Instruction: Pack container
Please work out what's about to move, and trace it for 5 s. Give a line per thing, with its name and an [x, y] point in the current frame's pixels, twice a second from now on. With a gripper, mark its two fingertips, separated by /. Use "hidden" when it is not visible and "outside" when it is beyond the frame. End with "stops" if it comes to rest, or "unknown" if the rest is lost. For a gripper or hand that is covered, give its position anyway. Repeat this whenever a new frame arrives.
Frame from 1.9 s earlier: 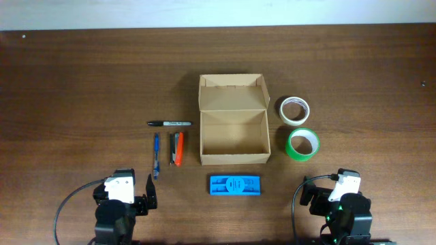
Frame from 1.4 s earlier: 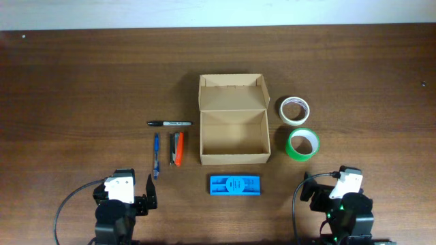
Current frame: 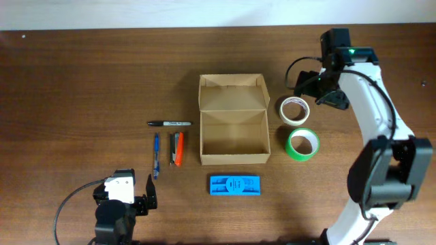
white tape roll: [294, 111] [294, 111] [294, 111] [294, 108] [297, 89] [261, 108] [233, 129] [234, 134] [234, 136] [235, 140] [237, 143]
robot's right gripper: [300, 94]/[331, 104] [294, 102]/[322, 110] [295, 103]/[318, 111] [304, 113]/[305, 114] [310, 97]/[310, 97] [260, 98]/[260, 98] [240, 119]/[240, 119] [238, 118]/[238, 118] [239, 130]/[239, 129] [236, 135]/[242, 123] [230, 128]/[237, 114]

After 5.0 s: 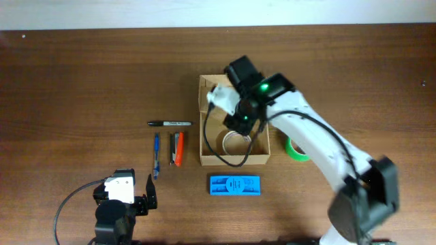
green tape roll: [302, 144] [302, 144] [302, 144] [302, 144] [301, 145] [300, 141] [279, 125] [249, 120] [245, 125] [243, 133] [243, 135]
robot's right gripper: [230, 128]/[237, 114] [279, 119]/[316, 114] [308, 134]/[343, 141] [311, 146]/[336, 158] [308, 145]/[327, 154] [314, 154]/[314, 155] [283, 114]/[284, 114] [258, 105]/[258, 105] [248, 114]/[248, 114] [249, 121]/[249, 121] [249, 125]/[253, 118]

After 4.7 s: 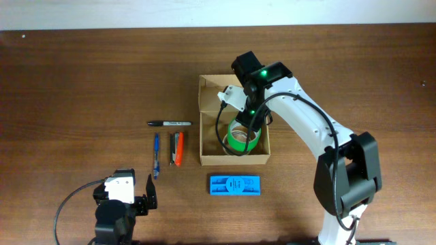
blue rectangular plastic piece: [234, 185] [234, 185] [234, 185] [234, 185] [234, 185] [234, 185] [234, 185] [234, 185] [234, 185] [233, 195] [225, 193]
robot's right gripper: [249, 122]/[249, 122] [249, 126]/[253, 118] [249, 128]/[255, 117] [249, 163]/[263, 132] [245, 203]/[255, 169] [238, 206]/[245, 175] [235, 203]/[241, 171] [234, 201]/[239, 170] [235, 198]/[239, 177] [234, 205]/[238, 188] [217, 194]/[222, 177]

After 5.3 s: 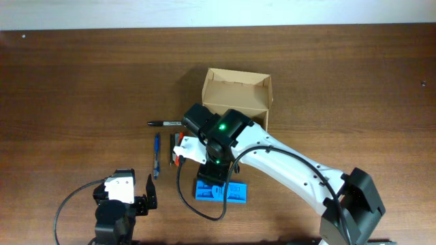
blue rectangular plastic piece: [221, 191] [221, 191] [221, 191] [220, 188] [210, 171] [211, 147] [225, 130] stops
robot's right gripper: [207, 186]/[214, 164] [225, 205]/[231, 180] [226, 203]/[232, 178] [226, 197]/[230, 182] [216, 192]/[220, 178] [216, 152]/[224, 139] [227, 130]/[237, 120] [226, 137]/[236, 128] [228, 142]/[239, 132] [225, 140]/[240, 128] [235, 139]/[250, 127]

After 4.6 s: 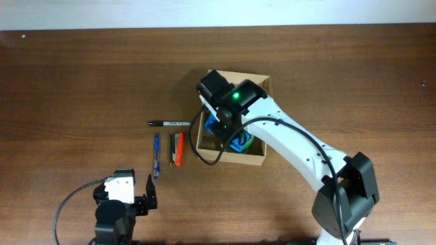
robot's left gripper: [113, 178]/[149, 177] [113, 178]/[149, 177] [113, 178]/[149, 177] [113, 178]/[149, 177] [113, 178]/[149, 177] [113, 178]/[149, 177] [113, 178]/[149, 177] [120, 158]/[157, 161] [145, 123]/[177, 128] [156, 129]/[186, 130] [159, 145]/[190, 144]
robot's right gripper: [224, 137]/[239, 124] [239, 136]/[255, 125] [241, 133]/[269, 115] [266, 136]/[302, 114] [301, 179]/[341, 161] [308, 186]/[347, 169] stops

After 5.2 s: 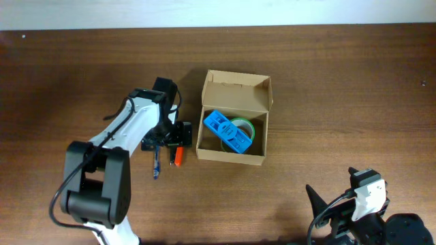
orange and black stapler: [176, 148] [176, 148] [177, 147] [183, 140] [207, 122] [234, 114] [262, 122] [260, 131] hidden hidden [258, 138]
robot's left gripper: [158, 150]/[188, 148] [164, 156]/[193, 156] [174, 155]/[181, 155] [174, 145]/[182, 145] [195, 123]/[203, 123] [234, 123]/[242, 123] [259, 127]/[267, 128] [256, 135]/[264, 136] [254, 136]/[267, 136] [256, 133]/[269, 133] [188, 118]/[218, 110]

